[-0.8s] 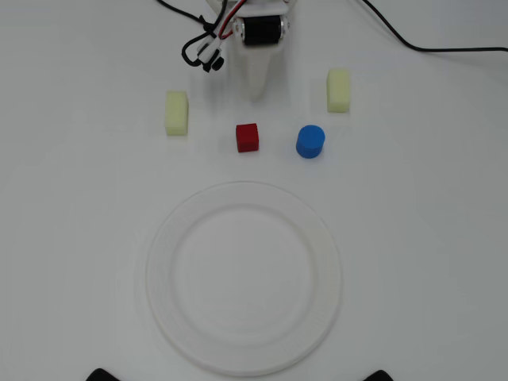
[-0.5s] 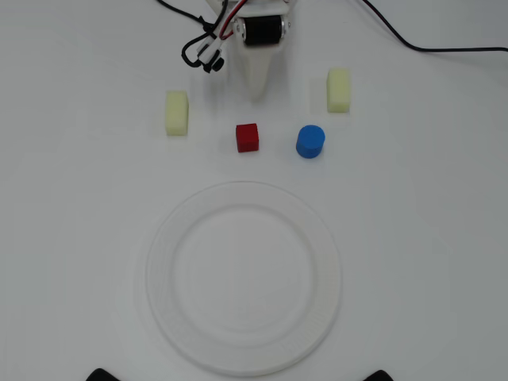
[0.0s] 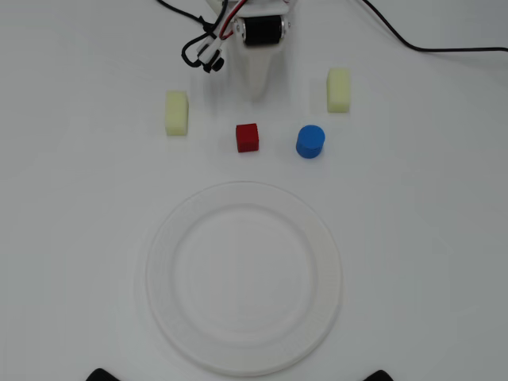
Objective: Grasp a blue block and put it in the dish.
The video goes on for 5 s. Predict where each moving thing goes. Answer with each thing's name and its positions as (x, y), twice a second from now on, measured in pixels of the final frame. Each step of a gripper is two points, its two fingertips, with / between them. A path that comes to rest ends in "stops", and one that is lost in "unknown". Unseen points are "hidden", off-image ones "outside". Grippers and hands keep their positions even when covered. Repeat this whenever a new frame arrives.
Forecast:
blue cylinder block: (310, 141) (310, 141) (310, 141) (310, 141) (310, 141) (309, 142) (308, 143) (266, 165) (243, 200) (233, 230) (237, 227)
gripper: (256, 89)/(256, 89) (251, 82)/(251, 82) (275, 85)/(277, 89) (305, 104)/(328, 138) (305, 121)/(326, 155) (306, 128)/(321, 152) (308, 131)/(313, 139) (269, 152)/(274, 158) (234, 214)/(237, 221) (234, 226)/(237, 234) (238, 221)/(240, 229)

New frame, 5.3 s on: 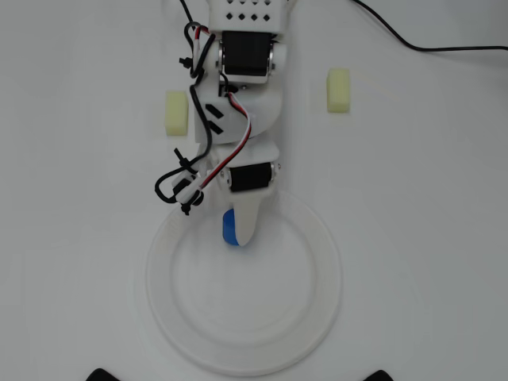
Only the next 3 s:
blue cylinder block: (237, 227) (239, 243) stops
gripper: (238, 222)/(242, 238) (238, 218)/(247, 256) (230, 150)/(236, 209) (235, 81)/(246, 115) (243, 90)/(250, 122) (251, 85)/(252, 87) (251, 84)/(251, 84)

